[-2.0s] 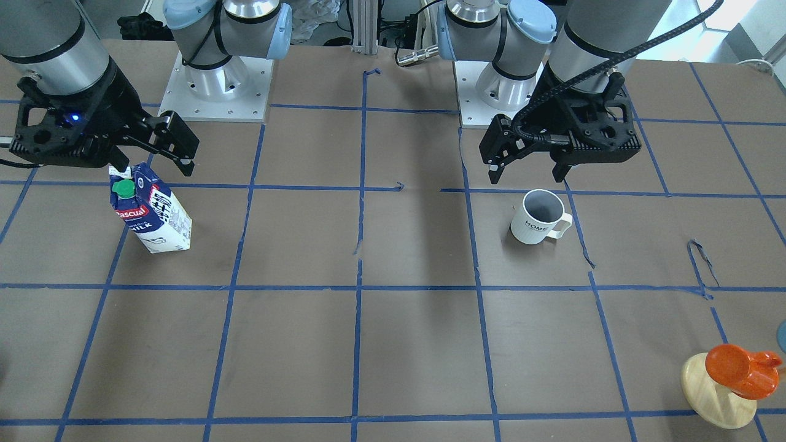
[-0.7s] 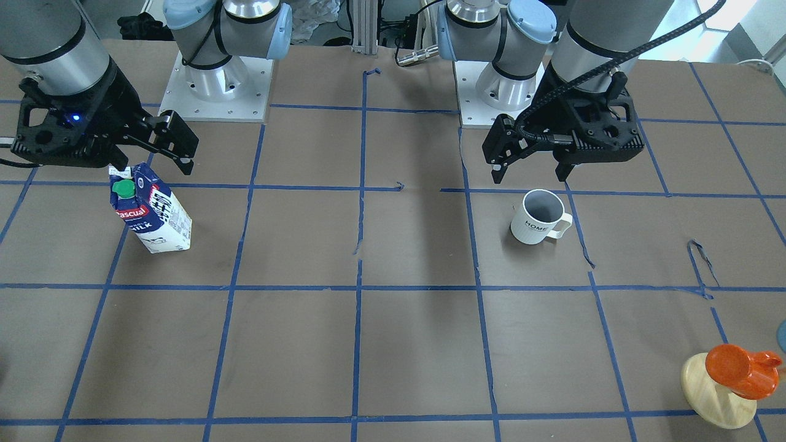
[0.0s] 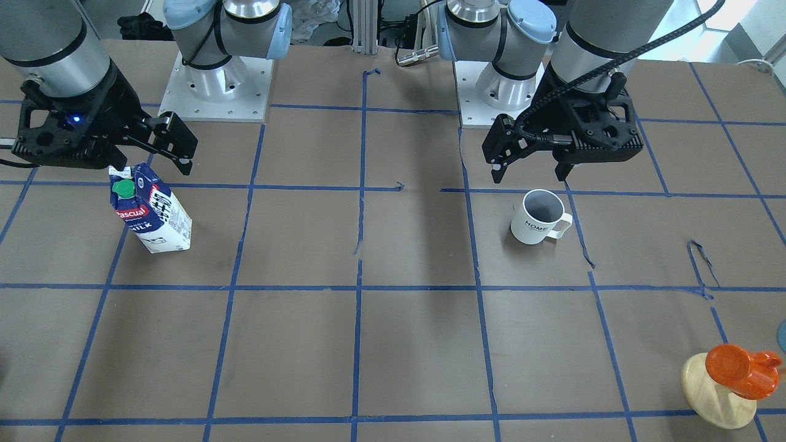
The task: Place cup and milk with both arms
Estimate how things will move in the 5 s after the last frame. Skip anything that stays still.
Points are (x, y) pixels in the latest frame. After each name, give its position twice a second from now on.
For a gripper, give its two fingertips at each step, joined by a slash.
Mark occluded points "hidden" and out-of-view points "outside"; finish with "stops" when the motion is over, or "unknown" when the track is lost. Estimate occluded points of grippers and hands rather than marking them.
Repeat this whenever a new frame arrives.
white mug: (539, 217) (539, 217) (539, 217) (539, 217) (539, 217) (531, 220) (509, 227) (485, 233) (435, 227) (382, 228) (373, 229)
robot's left gripper: (556, 175)/(498, 177) (554, 168)/(497, 171) (549, 177)/(498, 180) (554, 198)/(510, 200) (551, 202)/(513, 202) (534, 208)/(521, 208) (524, 216)/(522, 216) (471, 224)/(469, 224) (392, 215)/(390, 216) (349, 224)/(348, 225) (346, 225)/(336, 230)
robot's right gripper: (185, 166)/(125, 161) (185, 166)/(124, 161) (183, 166)/(122, 160) (181, 167)/(119, 161) (180, 167)/(118, 161) (176, 166)/(114, 159) (166, 166)/(104, 158) (128, 180)/(68, 166) (131, 185)/(73, 174) (144, 184)/(88, 176) (151, 187)/(97, 180)

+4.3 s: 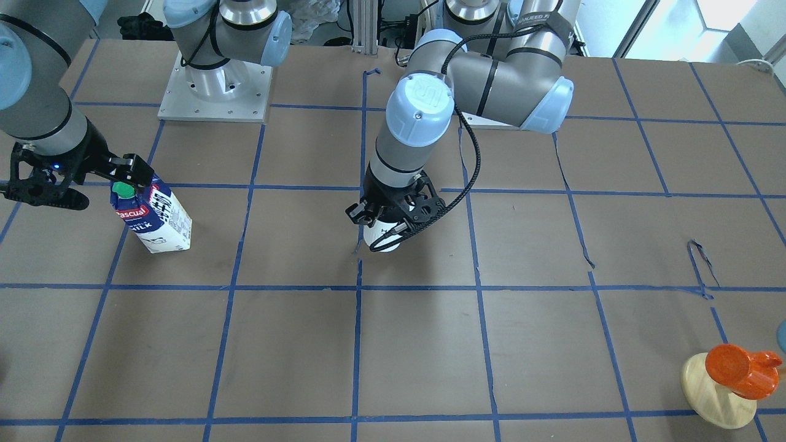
white mug: (386, 227) (376, 228) (366, 230) stops
blue and white milk carton: (151, 210) (151, 210) (151, 210) (151, 210) (155, 217) (159, 229) (195, 241) (262, 253) (288, 249) (303, 240) (314, 233)
robot's left gripper: (359, 222)/(357, 223) (344, 226)/(341, 228) (364, 223)/(330, 233) (438, 203)/(385, 211) (511, 175)/(455, 177) (540, 165)/(483, 165) (549, 159)/(491, 159) stops
robot's right gripper: (142, 183)/(86, 175) (149, 186)/(94, 179) (153, 187)/(103, 181) (148, 188)/(110, 183) (139, 189)/(116, 186) (138, 198)/(115, 195) (180, 219)/(156, 216) (260, 231)/(237, 228) (296, 222)/(275, 219) (311, 214)/(291, 210) (323, 213)/(285, 206)

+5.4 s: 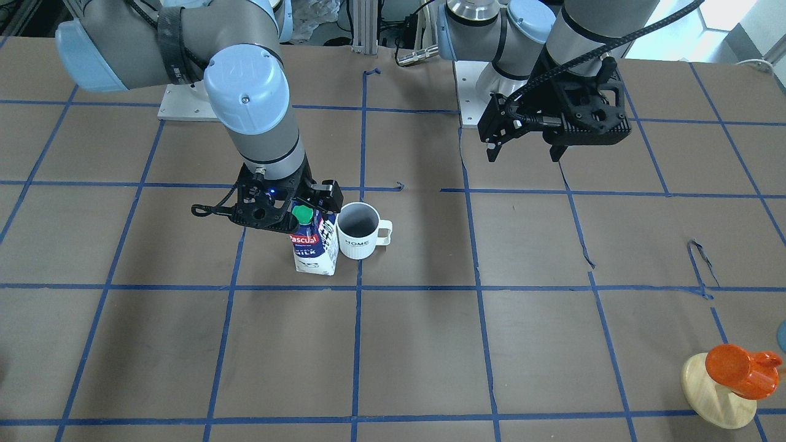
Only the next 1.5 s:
robot's right gripper: (315, 212)/(263, 203) (252, 195)/(196, 184) (215, 173)/(152, 164) (217, 171)/(153, 164)

